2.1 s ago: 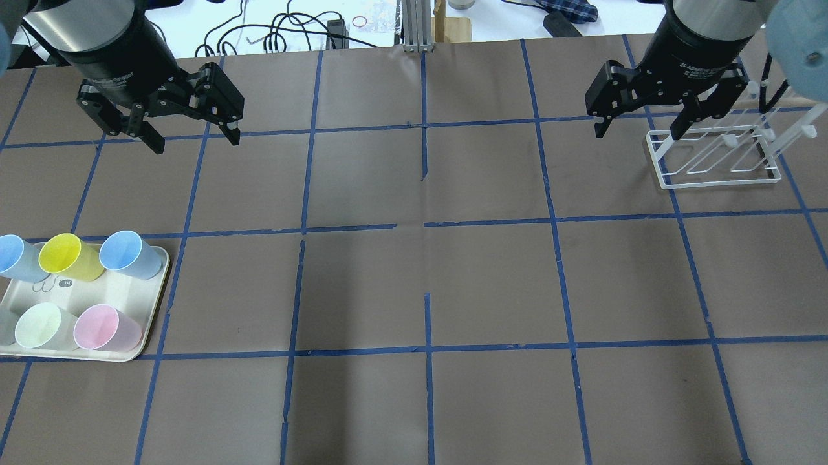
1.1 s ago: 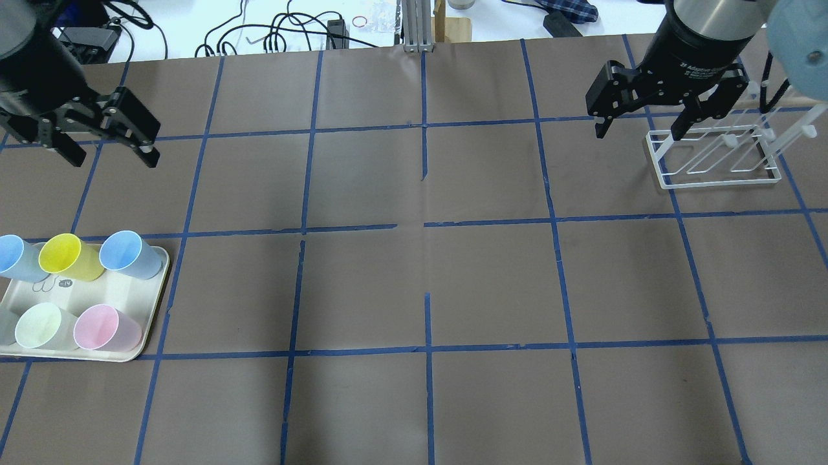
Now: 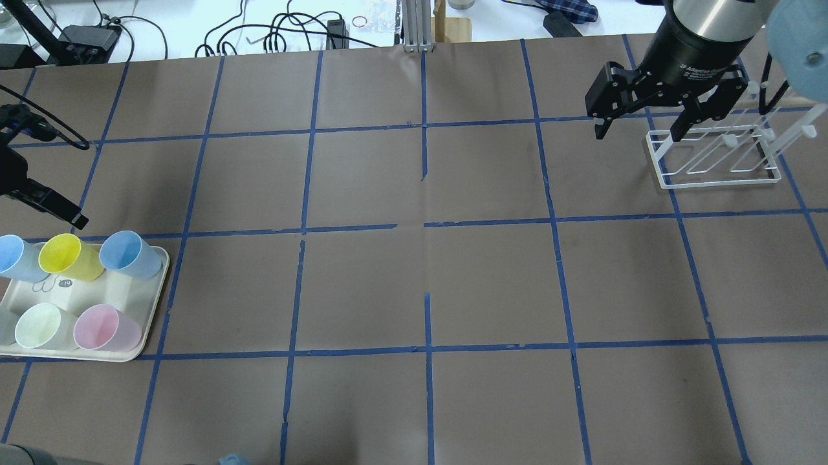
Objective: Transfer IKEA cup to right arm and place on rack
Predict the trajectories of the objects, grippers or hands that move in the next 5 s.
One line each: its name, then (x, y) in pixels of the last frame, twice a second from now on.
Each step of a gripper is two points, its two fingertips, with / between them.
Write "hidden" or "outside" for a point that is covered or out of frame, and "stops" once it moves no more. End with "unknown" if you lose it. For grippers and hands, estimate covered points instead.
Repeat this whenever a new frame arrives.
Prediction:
light blue plastic cup: (131, 254) (131, 254) (131, 254) (131, 254) (131, 254) (131, 254) (122, 250) (146, 229) (197, 197) (313, 167) (402, 124)
robot's left gripper: (45, 207)/(83, 223) (79, 216)/(115, 234) (86, 223)/(121, 240) (90, 231)/(124, 248) (99, 237)/(125, 251) (106, 245)/(124, 254) (108, 247)/(109, 248) (99, 228)/(100, 229) (172, 197)/(173, 197) (294, 175)/(295, 175) (388, 144)/(388, 143)
robot's right gripper: (601, 134)/(670, 136) (600, 134)/(670, 137) (601, 134)/(670, 136) (601, 134)/(670, 136) (601, 133)/(671, 136) (600, 133)/(670, 136) (601, 133)/(670, 135) (602, 132)/(672, 134) (632, 137)/(705, 142) (681, 163)/(757, 182) (694, 177)/(763, 219)

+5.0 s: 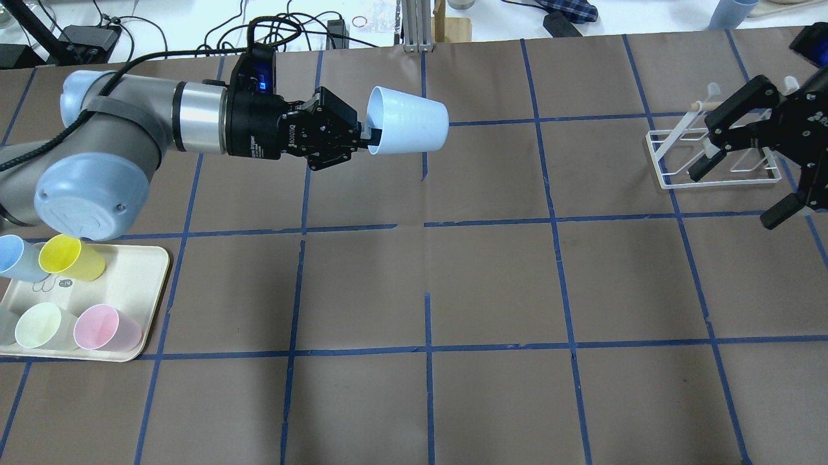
light blue plastic cup: (408, 121) (442, 119) (488, 123) (505, 133) (509, 138) (519, 139) (531, 135) (533, 134) (533, 134) (534, 132) (539, 127)
robot's left gripper: (390, 143)/(391, 141) (433, 141)/(433, 140) (479, 147)/(479, 145) (495, 158)/(494, 156) (498, 162)/(497, 160) (513, 163)/(512, 161) (522, 158)/(522, 157) (523, 157)/(522, 156) (523, 157)/(523, 156) (524, 159)/(523, 154) (517, 171)/(508, 134)
robot's right gripper: (694, 178)/(761, 221) (672, 174)/(729, 241) (682, 139)/(730, 219) (668, 130)/(709, 206) (616, 128)/(654, 201) (584, 108)/(614, 179) (555, 113)/(587, 183) (546, 99)/(574, 171) (544, 98)/(568, 163) (543, 103)/(561, 154) (549, 95)/(567, 147)

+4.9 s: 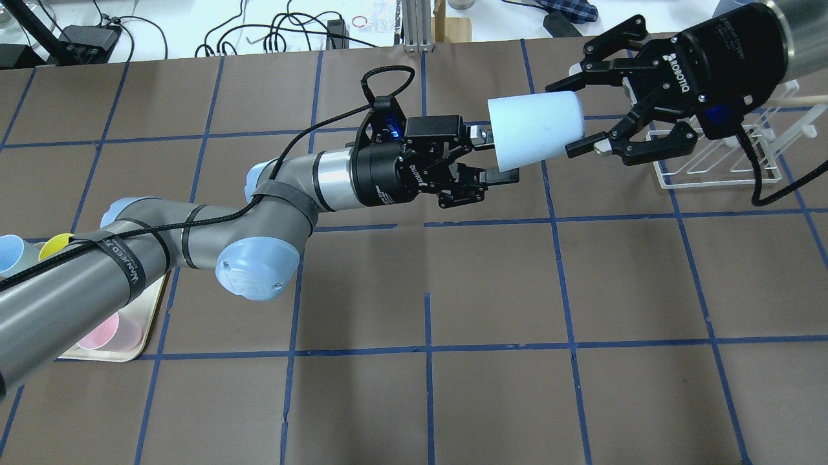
light blue plastic cup: (536, 129) (552, 125) (582, 147) (638, 164) (691, 161) (723, 146) (732, 129) (740, 123) (738, 125) (731, 129) (720, 149)
robot's left gripper: (522, 169)/(515, 141) (467, 156)/(452, 105) (393, 164)/(398, 123) (336, 183)/(362, 155) (266, 174)/(310, 155) (231, 151)/(290, 148) (178, 138)/(244, 132) (166, 146)/(234, 139) stops
robot's right gripper: (546, 98)/(564, 150) (562, 91)/(582, 143) (599, 121)/(628, 166) (646, 140)/(684, 172) (684, 143)/(731, 160) (713, 126)/(761, 130) (719, 114)/(766, 114) (731, 110)/(777, 108) (728, 108)/(772, 105) (720, 115)/(763, 112) (709, 114)/(768, 110)

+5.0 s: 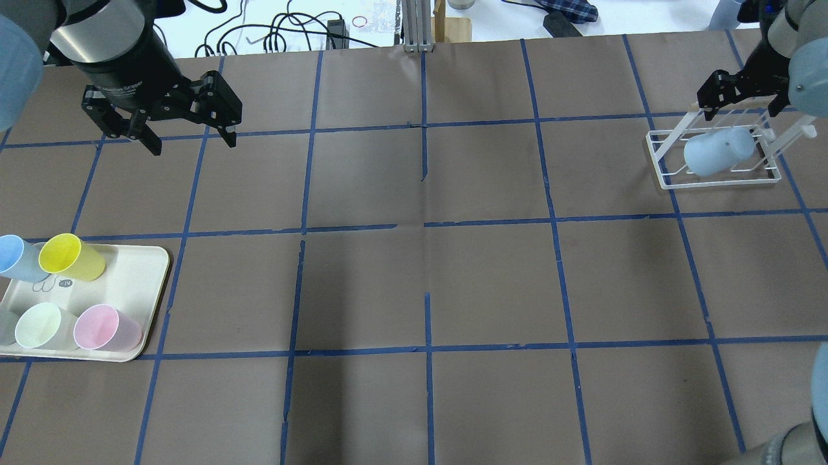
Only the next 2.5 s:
robot's right gripper: (709, 113)/(769, 110) (709, 109)/(772, 107) (659, 117)/(725, 114) (591, 142)/(659, 139) (573, 144)/(642, 143) (574, 144)/(643, 142)

